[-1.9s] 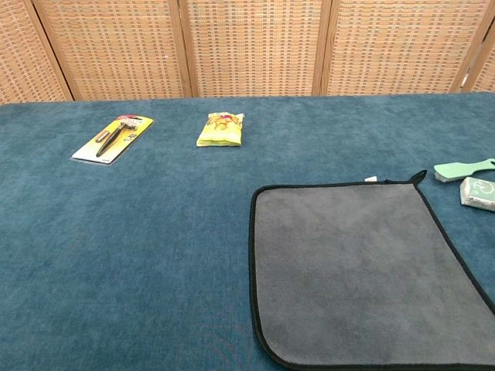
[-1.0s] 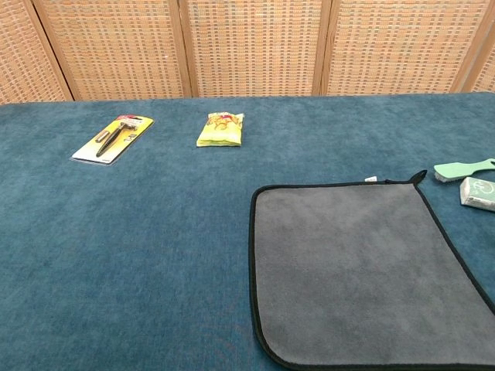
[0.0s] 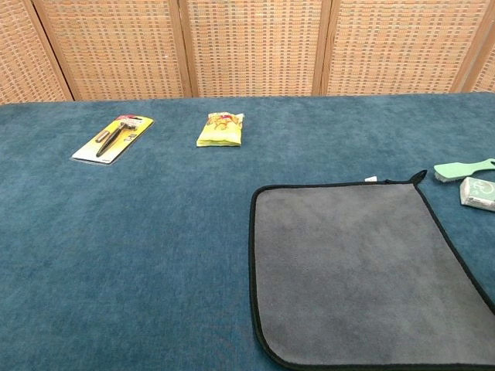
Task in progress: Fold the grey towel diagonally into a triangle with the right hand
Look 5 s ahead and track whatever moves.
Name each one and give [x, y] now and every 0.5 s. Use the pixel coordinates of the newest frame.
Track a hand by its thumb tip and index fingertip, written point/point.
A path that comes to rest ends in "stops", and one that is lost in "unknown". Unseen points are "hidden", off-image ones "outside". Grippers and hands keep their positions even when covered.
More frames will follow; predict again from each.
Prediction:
right robot hand: outside [493, 334]/[434, 243] [493, 339]/[434, 246] [493, 341]/[433, 249] [493, 338]/[439, 246] [493, 339]/[444, 249] [493, 336]/[442, 254] [490, 325]/[449, 267] [487, 318]/[467, 289] [486, 316]/[488, 309] [474, 298]/[476, 292]

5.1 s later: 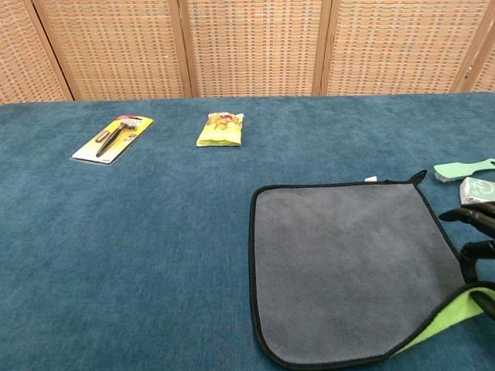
grey and green towel: [359, 273] [351, 266] [343, 257] [338, 248] [333, 246] [326, 244] [320, 243] [316, 243] [314, 243] [313, 240] [312, 236]
right robot hand: [471, 294]/[473, 288] [432, 260]/[435, 248] [401, 222]/[405, 211] [380, 201]/[382, 191] [356, 196]/[359, 186] [328, 192]/[330, 183] [306, 191]/[308, 182] [293, 195]/[295, 187] [280, 193]/[283, 184] [274, 191]/[276, 182] [275, 185]/[276, 177]

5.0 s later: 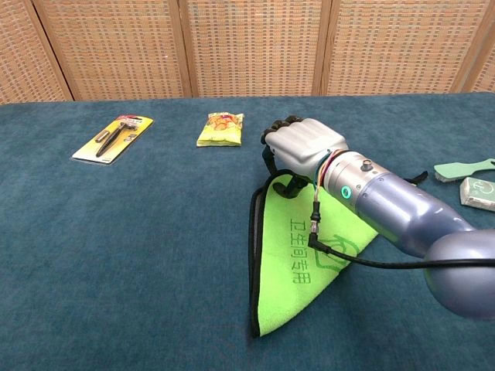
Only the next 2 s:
right robot hand: [275, 185]/[276, 177] [277, 194]/[278, 182] [282, 195]/[268, 161] [342, 193]/[320, 147] [452, 170]/[455, 131]

